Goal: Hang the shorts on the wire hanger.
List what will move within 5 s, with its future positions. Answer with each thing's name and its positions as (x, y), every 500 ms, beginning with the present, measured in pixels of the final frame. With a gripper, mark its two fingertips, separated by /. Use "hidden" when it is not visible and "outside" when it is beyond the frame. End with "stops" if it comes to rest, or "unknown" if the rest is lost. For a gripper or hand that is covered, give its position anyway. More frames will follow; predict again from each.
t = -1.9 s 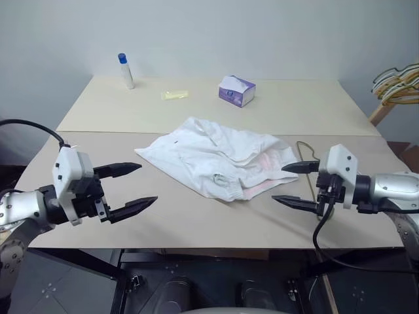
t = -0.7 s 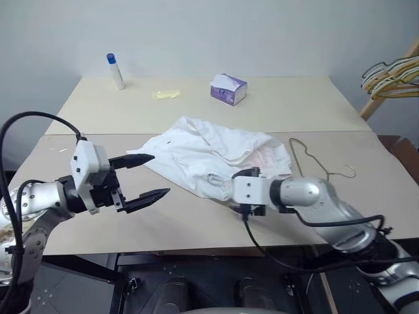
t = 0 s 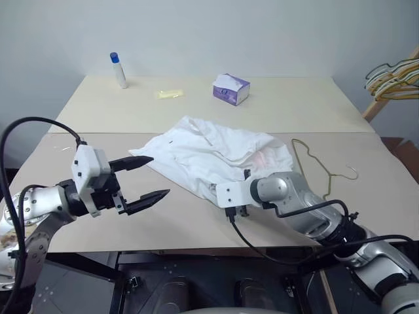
white shorts: (213, 159) (221, 162) (225, 173) (227, 176) (229, 176) (216, 180) (213, 187) (214, 107) (217, 59) (212, 110) (206, 160)
olive green wire hanger: (318, 175) (318, 176) (319, 175) (322, 176) (321, 175) (316, 174) (314, 175) (318, 176) (320, 175) (313, 174) (306, 172)
left gripper: (154, 159)/(170, 190) (155, 160)/(171, 191) (161, 176)/(168, 210) (168, 182)/(165, 210) (169, 189)/(168, 196) (152, 205)/(151, 209) (149, 208)/(148, 211) (141, 82)/(142, 83) outside outside (153, 207)/(153, 213)
right gripper: (216, 186)/(216, 195) (232, 192)/(232, 196) (268, 200)/(268, 204) (274, 200)/(274, 205) (274, 200)/(274, 204) (266, 198)/(267, 202) (270, 193)/(271, 198) (280, 76)/(281, 78) (283, 29)/(286, 30) (272, 101)/(273, 103) (260, 173)/(260, 177)

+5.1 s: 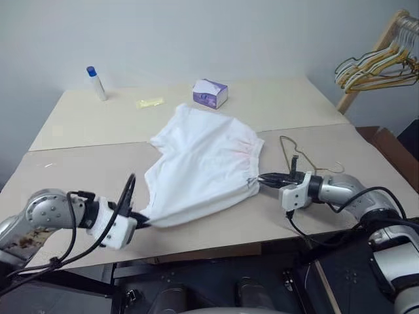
white shorts: (202, 167) (200, 185) (201, 188) (207, 190) (200, 190) (204, 188) (202, 190) (200, 192) (198, 193) (199, 193) (202, 191)
olive green wire hanger: (306, 172) (308, 173) (308, 173) (314, 176) (308, 172) (319, 169) (266, 129) (241, 134) (236, 135) (234, 138) (231, 145)
left gripper: (150, 219)/(151, 225) (155, 251)/(156, 258) (145, 209)/(141, 239) (157, 151)/(166, 192) (183, 148)/(194, 183) (184, 152)/(194, 188) (176, 117)/(192, 146) (183, 122)/(195, 143) (192, 144)/(197, 153) (198, 158)/(198, 160) (195, 162)/(195, 164)
right gripper: (258, 176)/(258, 181) (264, 198)/(264, 203) (284, 194)/(283, 214) (331, 179)/(314, 201) (313, 181)/(303, 199) (323, 192)/(319, 203) (298, 142)/(297, 146) (281, 137)/(280, 140) (276, 134)/(276, 138) (272, 133)/(271, 142) (267, 148)/(265, 155)

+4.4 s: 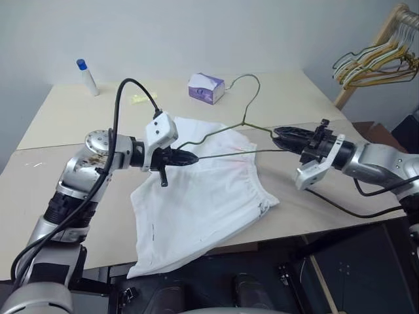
white shorts: (198, 193) (201, 192) (204, 190) (206, 190) (205, 190) (204, 190) (204, 190) (205, 190) (206, 190) (207, 190) (210, 189)
olive green wire hanger: (235, 136) (232, 143) (228, 151) (227, 155) (264, 152) (302, 170) (306, 183) (299, 177) (293, 171) (289, 166) (282, 163)
left gripper: (199, 158)/(199, 160) (195, 161)/(195, 164) (192, 165)/(192, 168) (190, 169)/(190, 172) (179, 146)/(184, 165) (177, 132)/(188, 160) (181, 134)/(193, 162) (180, 136)/(191, 164) (178, 137)/(190, 166) (176, 135)/(189, 164) (173, 131)/(186, 162)
right gripper: (274, 130)/(272, 139) (268, 145)/(267, 152) (262, 161)/(261, 165) (259, 172)/(258, 175) (282, 181)/(282, 184) (305, 205)/(304, 208) (306, 219)/(306, 221) (302, 211)/(302, 214) (299, 203)/(299, 206) (299, 198)/(299, 200) (293, 194)/(293, 196)

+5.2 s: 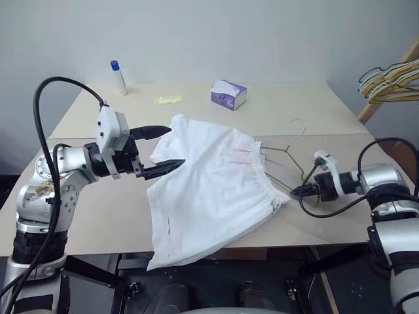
white shorts: (211, 189) (209, 186) (208, 185) (205, 194) (202, 200) (201, 201) (200, 201) (196, 204) (200, 207) (208, 208) (213, 201)
olive green wire hanger: (280, 162) (269, 143) (257, 130) (243, 143) (234, 149) (234, 143) (234, 137) (234, 137) (227, 150) (219, 166) (219, 165)
left gripper: (172, 130)/(186, 160) (172, 125)/(186, 157) (175, 124)/(187, 156) (188, 136)/(194, 164) (194, 157)/(197, 166) (193, 159)/(196, 164) (193, 160)/(194, 162) (193, 160)/(194, 162) (186, 168)/(187, 170) (179, 176)/(179, 178) (179, 175)/(179, 177)
right gripper: (291, 191)/(290, 193) (288, 170)/(287, 172) (284, 155)/(283, 157) (276, 163)/(275, 167) (274, 168)/(272, 174) (288, 169)/(279, 183) (302, 170)/(286, 193) (254, 191)/(238, 207) (255, 191)/(255, 194) (266, 186)/(266, 188) (267, 184)/(263, 192)

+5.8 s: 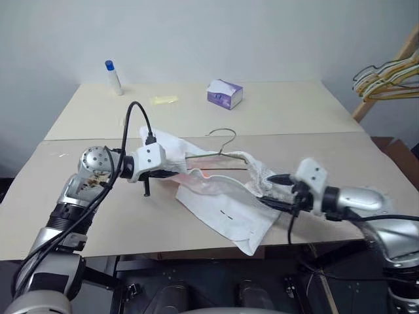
white shorts: (221, 187) (223, 190) (226, 192) (236, 196) (273, 193) (349, 183) (396, 185) (399, 204) (402, 210) (406, 218) (405, 218)
olive green wire hanger: (219, 160) (223, 159) (226, 157) (243, 153) (307, 151) (411, 145) hidden hidden hidden hidden hidden
left gripper: (179, 171)/(179, 173) (180, 170)/(181, 172) (182, 168)/(182, 170) (185, 147)/(190, 159) (175, 79)/(192, 107) (190, 69)/(210, 93) (189, 74)/(209, 99) (193, 79)/(212, 108) (196, 82)/(215, 112) (197, 83)/(216, 114) (196, 82)/(215, 115)
right gripper: (266, 179)/(256, 198) (269, 162)/(266, 181) (260, 168)/(257, 175) (270, 182)/(268, 185) (310, 195)/(310, 198) (380, 186)/(380, 190) outside outside outside outside outside

